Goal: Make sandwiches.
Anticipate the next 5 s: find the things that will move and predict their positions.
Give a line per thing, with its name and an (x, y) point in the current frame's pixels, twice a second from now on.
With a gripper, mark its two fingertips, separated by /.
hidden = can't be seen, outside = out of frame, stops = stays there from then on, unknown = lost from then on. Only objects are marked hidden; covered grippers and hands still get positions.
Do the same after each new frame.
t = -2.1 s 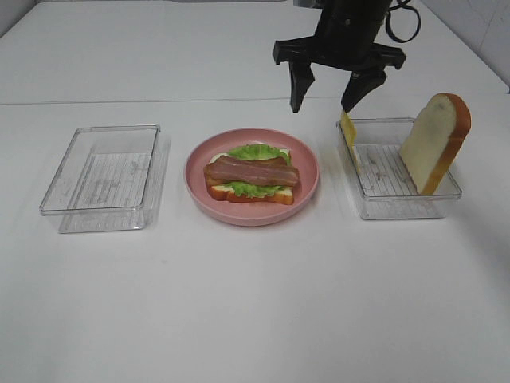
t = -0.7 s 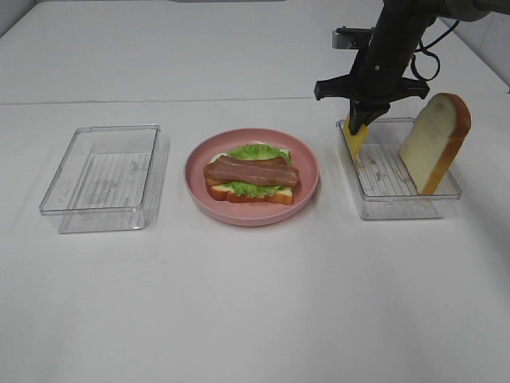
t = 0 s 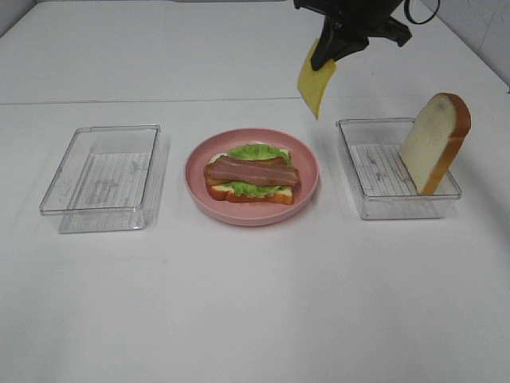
yellow cheese slice: (316, 79) (241, 104) (226, 147) (239, 159) (245, 166) stops
white bread slice: (435, 144) (435, 144) (435, 144) (435, 144) (435, 144) (435, 144) (435, 144) (435, 144) (434, 144) (428, 140) (368, 84)
black robot gripper: (314, 69)/(318, 67) (238, 96)/(242, 93) (227, 139)/(230, 136) (238, 145)/(259, 143) (252, 134)/(295, 131) (319, 83)/(370, 80) (415, 66)/(470, 68) (423, 92)/(476, 96) (423, 115)/(465, 118) (430, 120)/(451, 114) (377, 61)/(400, 59)

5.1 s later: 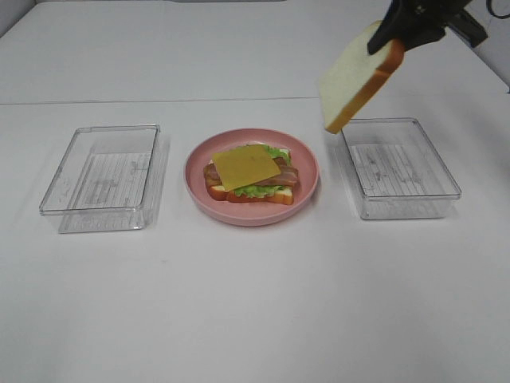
white bread slice: (360, 77) (241, 84) (230, 142) (239, 149) (242, 154) (245, 159) stops
black robot gripper: (371, 53)/(394, 52) (251, 63)/(274, 63) (239, 122)/(261, 123) (253, 131)/(276, 130) (275, 125)/(315, 127) (300, 112)/(356, 116) (363, 18)/(430, 17) (450, 70)/(508, 68) outside outside outside

